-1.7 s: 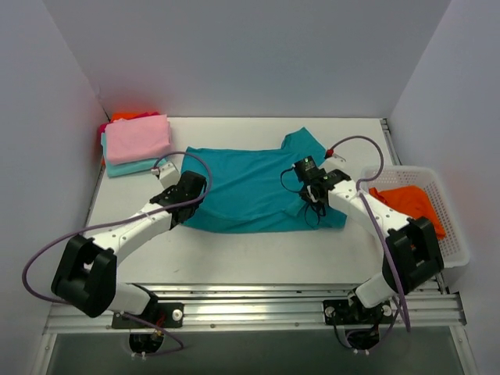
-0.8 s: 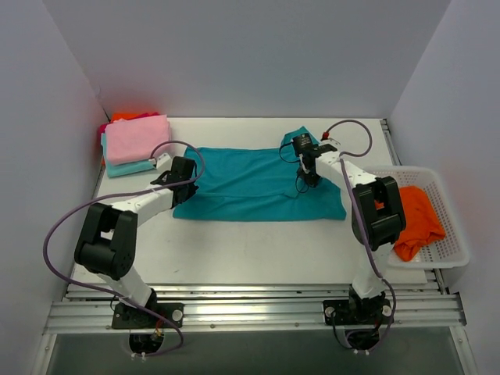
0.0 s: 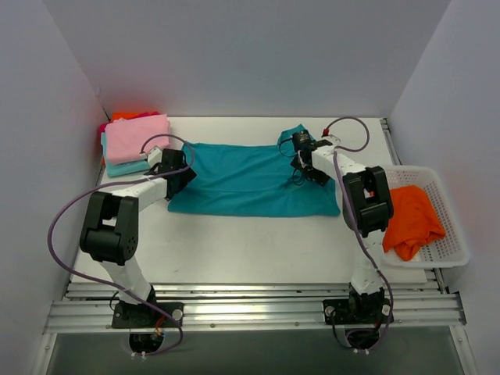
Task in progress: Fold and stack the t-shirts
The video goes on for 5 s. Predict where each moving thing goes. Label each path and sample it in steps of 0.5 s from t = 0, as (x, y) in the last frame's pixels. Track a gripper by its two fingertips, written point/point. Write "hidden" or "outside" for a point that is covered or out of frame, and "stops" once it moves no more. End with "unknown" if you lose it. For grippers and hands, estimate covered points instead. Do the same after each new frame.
robot's left gripper: (173, 192)/(189, 178) (158, 166)/(175, 150) (160, 175)/(178, 161) (162, 176)/(180, 162) (163, 179)/(181, 166) (163, 177)/(180, 164) (162, 178)/(180, 165) (162, 151)/(180, 139) (174, 152)/(190, 141) (175, 147)/(191, 136) (176, 154)/(192, 143)
robot's right gripper: (302, 170)/(322, 183) (314, 157)/(334, 164) (295, 178)/(297, 178) (294, 187)/(295, 187) (290, 183)/(291, 183) (282, 169)/(283, 169) (283, 162)/(285, 163) (274, 117)/(300, 121) (316, 126)/(336, 134) (300, 117)/(318, 126) (287, 114)/(304, 122)

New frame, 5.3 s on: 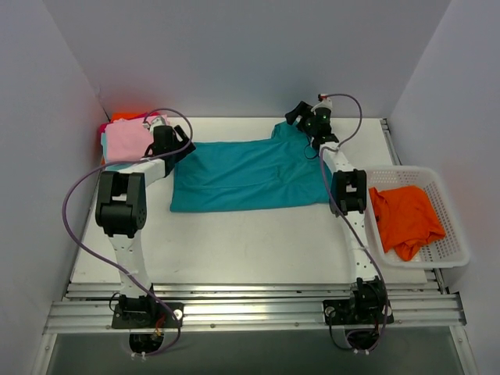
robot's left gripper: (176, 156)/(192, 145) (172, 157)/(187, 146) (169, 153)/(184, 141) (176, 145)/(189, 133) (183, 148)/(198, 136) (175, 149)/(189, 137) (179, 149)/(183, 146) (181, 148)/(181, 148) (180, 148)/(180, 148) (176, 145)/(176, 145) (172, 158)/(172, 158)
robot's right gripper: (285, 117)/(299, 123) (286, 123)/(291, 125) (289, 126)/(289, 126) (290, 127)/(291, 127) (292, 127)/(293, 128) (292, 128)/(293, 128) (292, 128)/(293, 128) (293, 130)/(293, 130) (296, 115)/(297, 116) (300, 122)/(301, 122) (301, 131)/(302, 132)

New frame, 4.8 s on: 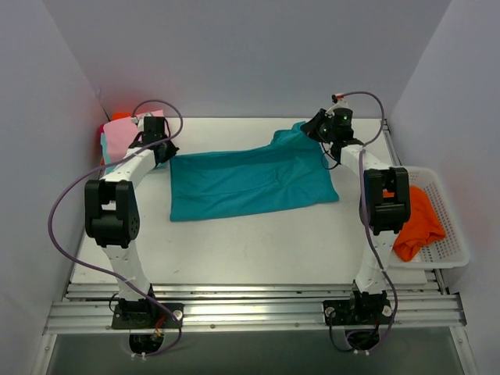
teal t-shirt: (256, 178) (252, 187) (250, 191) stops
robot's left gripper: (172, 154)/(172, 154) (171, 163)/(171, 163) (171, 178)/(171, 178) (157, 195)/(173, 181) (149, 180)/(165, 165) (153, 181)/(168, 168) (153, 184)/(167, 171) stops
robot's right gripper: (301, 127)/(302, 128) (302, 149)/(303, 149) (306, 172)/(307, 173) (308, 174)/(327, 186) (294, 150)/(315, 161) (267, 168)/(290, 176) (268, 169)/(292, 176) (275, 173)/(294, 178) (284, 181)/(285, 181) (279, 183)/(282, 184) (275, 195)/(302, 202)

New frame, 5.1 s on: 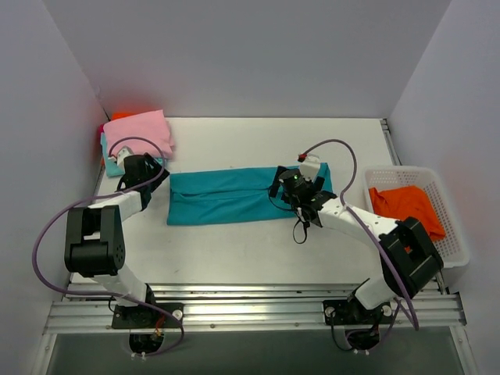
robot's right gripper: (277, 187)/(304, 194) (292, 170)/(316, 179) (288, 173)/(309, 180) (299, 176)/(305, 178) (304, 180)/(311, 182) (305, 188)/(314, 191) (302, 186)/(326, 195) (310, 192)/(325, 197) (316, 194)/(318, 194) (315, 193)/(317, 193) (292, 205)/(320, 212)

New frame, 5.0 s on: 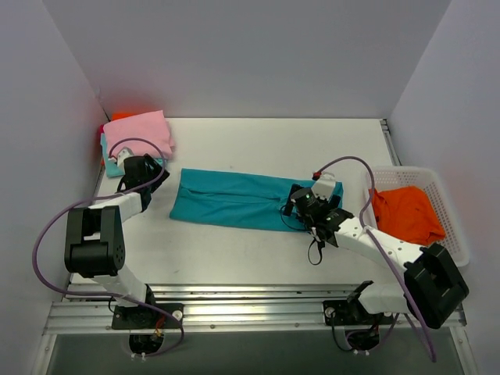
teal t-shirt: (257, 202) (257, 202) (255, 198) (231, 172) (230, 171) (230, 171) (230, 171) (243, 175) (266, 183) stops
robot's left gripper: (152, 183)/(165, 170) (152, 183)/(165, 170) (152, 184)/(165, 170) (152, 184)/(165, 171) (153, 184)/(166, 171) (153, 184)/(166, 171) (153, 184)/(166, 171) (153, 184)/(166, 171) (154, 184)/(167, 172) (203, 199)/(222, 193) (208, 239)/(227, 236)
robot's right gripper: (292, 205)/(320, 212) (302, 192)/(313, 196) (303, 188)/(304, 188) (241, 130)/(256, 136) (235, 117)/(262, 120) (208, 205)/(234, 203) (188, 217)/(214, 216) (206, 215)/(207, 215) (273, 213)/(301, 222) (284, 223)/(311, 231) (280, 240)/(296, 245)

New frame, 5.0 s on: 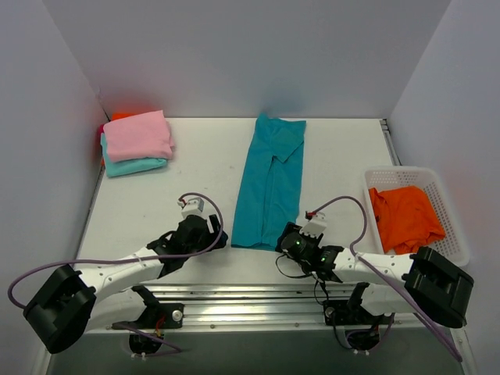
teal t-shirt: (270, 184) (270, 184) (270, 184) (265, 197) (266, 186) (266, 180) (265, 178) (267, 174) stops
robot's left gripper: (208, 239)/(227, 236) (221, 235)/(239, 232) (235, 237)/(235, 237) (234, 244)/(234, 244) (234, 226)/(234, 226) (236, 197)/(236, 197) (237, 183)/(237, 183) (237, 153)/(249, 146) (214, 166)/(229, 159) (224, 206)/(238, 200) (232, 200)/(242, 196)
robot's right gripper: (280, 240)/(296, 245) (280, 240)/(290, 243) (286, 243)/(287, 244) (286, 252)/(287, 253) (286, 228)/(288, 229) (297, 203)/(299, 203) (291, 185)/(292, 186) (291, 158)/(314, 168) (298, 167)/(323, 180) (282, 205)/(306, 215) (282, 202)/(291, 206)

